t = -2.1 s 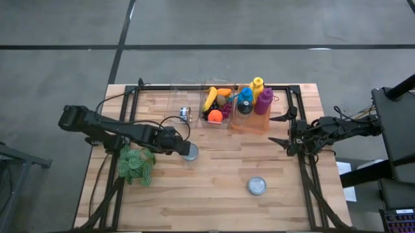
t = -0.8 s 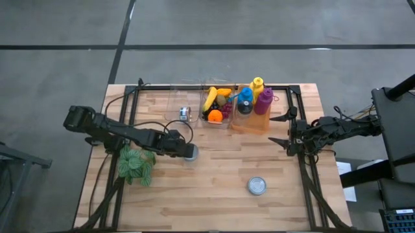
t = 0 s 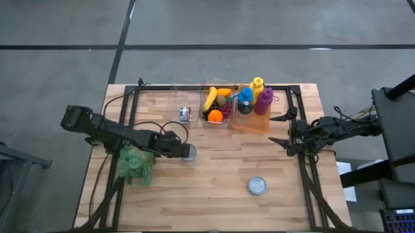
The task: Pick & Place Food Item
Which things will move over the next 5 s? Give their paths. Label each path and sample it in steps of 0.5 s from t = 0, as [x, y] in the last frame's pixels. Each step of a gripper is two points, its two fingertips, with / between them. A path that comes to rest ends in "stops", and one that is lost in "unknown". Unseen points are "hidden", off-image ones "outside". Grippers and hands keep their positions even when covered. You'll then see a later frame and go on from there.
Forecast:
blue-labelled tin can: [188, 153] [187, 153] [187, 153] [186, 152] [184, 151] [177, 148] [178, 147] [178, 146] [178, 145] [179, 144] [179, 142]
robot's left gripper: [181, 153]/[181, 153] [181, 153]/[181, 153] [180, 152]/[180, 152] [179, 152]/[180, 152] [178, 153]/[178, 153] [176, 154]/[176, 154] [176, 154]/[176, 154] [176, 154]/[176, 154] [172, 153]/[172, 153] [171, 147]/[172, 147] [170, 143]/[179, 141]

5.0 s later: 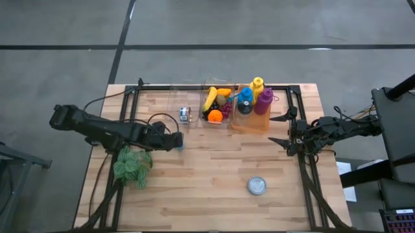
blue-labelled tin can: [179, 142] [179, 141] [179, 141] [179, 141] [180, 142] [180, 141] [180, 141] [180, 140] [181, 137] [181, 121] [181, 106]
robot's left gripper: [170, 143]/[179, 141] [174, 137]/[184, 137] [174, 135]/[185, 135] [174, 138]/[185, 138] [174, 142]/[184, 142] [175, 143]/[184, 142] [177, 143]/[182, 142] [178, 142]/[183, 142] [179, 140]/[185, 140] [177, 127]/[183, 127] [173, 104]/[179, 104]

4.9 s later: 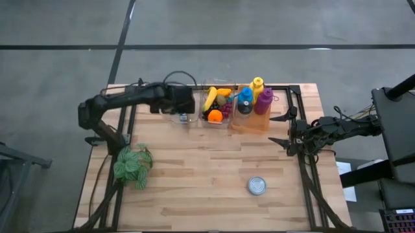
blue-labelled tin can: [181, 108] [180, 99] [181, 100] [181, 102] [182, 104] [182, 106] [182, 104] stops
robot's left gripper: [174, 108]/[180, 108] [173, 98]/[179, 99] [175, 100]/[181, 101] [178, 102]/[183, 103] [178, 104]/[183, 105] [176, 103]/[185, 105] [175, 100]/[187, 102] [178, 98]/[191, 101] [193, 103]/[205, 111] [201, 116]/[207, 130] [194, 122]/[198, 137]

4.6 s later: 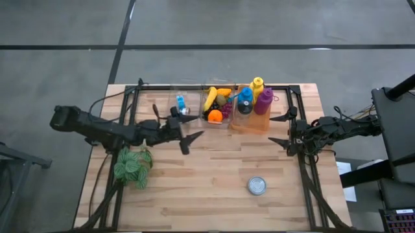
silver tin can: [257, 186] [257, 186] [257, 186] [257, 186] [257, 186] [257, 186] [257, 186] [257, 186] [257, 186] [253, 184] [246, 181]
robot's left gripper: [199, 117]/[204, 132] [194, 122]/[198, 137] [194, 123]/[198, 137] [194, 124]/[197, 138] stops
robot's right gripper: [268, 138]/[269, 120] [268, 138]/[269, 120] [268, 138]/[269, 120] [268, 138]/[269, 120] [270, 135]/[269, 119] [270, 133]/[269, 118] [263, 132]/[263, 130] [264, 155]/[264, 155] [270, 171]/[270, 171] [265, 185]/[265, 185] [258, 190]/[258, 190]

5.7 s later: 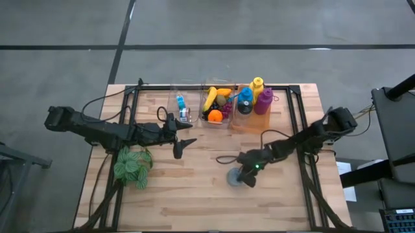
silver tin can: [236, 177] [220, 172] [207, 167] [203, 164] [206, 162] stops
robot's left gripper: [193, 126]/[197, 139] [193, 126]/[196, 140] [192, 126]/[196, 140] [192, 127]/[196, 140] [191, 133]/[195, 143] [192, 142]/[192, 156] [193, 152]/[193, 165] [196, 155]/[196, 168] [198, 156]/[197, 169] stops
robot's right gripper: [239, 181]/[239, 181] [224, 177]/[224, 177] [208, 170]/[208, 170] [205, 165]/[205, 165] [214, 157]/[214, 157] [215, 158]/[215, 158] [211, 162]/[211, 162] [209, 164]/[209, 164] [216, 159]/[216, 159] stops

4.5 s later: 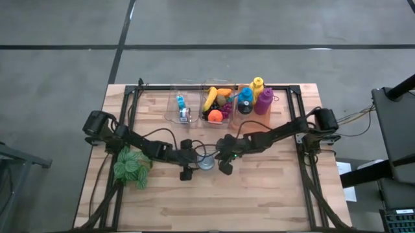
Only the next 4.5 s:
silver tin can: [206, 162] [206, 161] [206, 161] [208, 161] [210, 161] [213, 161] [216, 161] [214, 162] stops
robot's left gripper: [199, 156]/[199, 169] [199, 154]/[199, 167] [200, 154]/[200, 167] [202, 153]/[202, 167] [205, 153]/[205, 167] [208, 153]/[208, 167] [212, 153]/[212, 167] [211, 153]/[210, 167] [209, 153]/[208, 167] [208, 157]/[207, 171]
robot's right gripper: [215, 158]/[215, 158] [213, 160]/[213, 160] [214, 161]/[214, 160] [216, 161]/[216, 161] [217, 162]/[217, 162] [219, 164]/[219, 164] [223, 165]/[223, 165] [223, 163]/[223, 163] stops

